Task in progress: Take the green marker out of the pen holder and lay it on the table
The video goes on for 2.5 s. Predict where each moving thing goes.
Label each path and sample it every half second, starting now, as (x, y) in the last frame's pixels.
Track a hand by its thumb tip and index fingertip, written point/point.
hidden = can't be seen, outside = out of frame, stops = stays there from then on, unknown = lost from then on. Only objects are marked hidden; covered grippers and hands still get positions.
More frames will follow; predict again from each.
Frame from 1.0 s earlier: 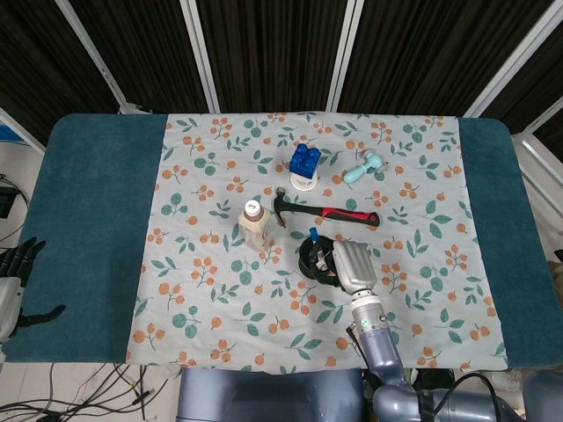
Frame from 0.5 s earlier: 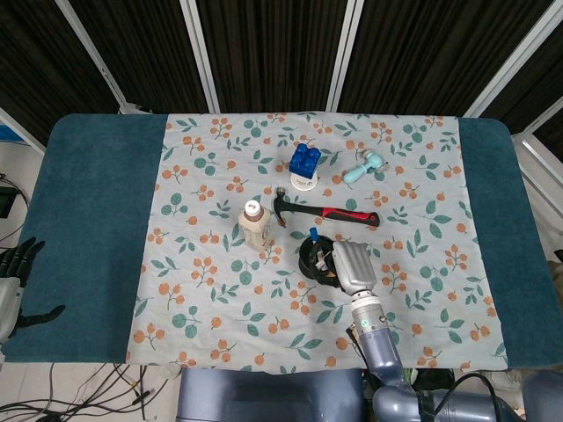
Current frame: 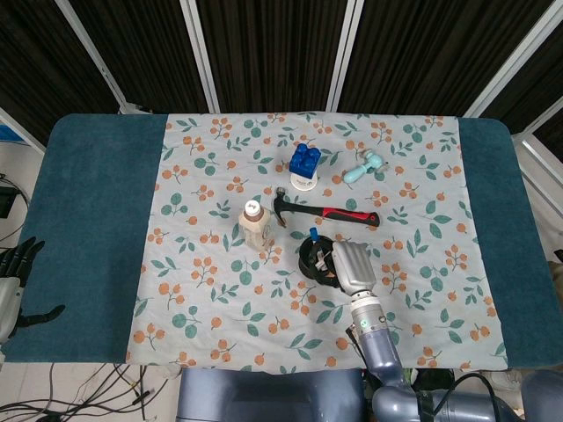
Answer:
green marker: (321, 261) (318, 258) (336, 234) (377, 238) (372, 264) (365, 288)
right robot hand: (312, 267)/(311, 258) (310, 266)/(307, 256) (340, 243)/(340, 231) (382, 244)/(384, 231) (390, 256)/(395, 225) (399, 266)/(410, 215)

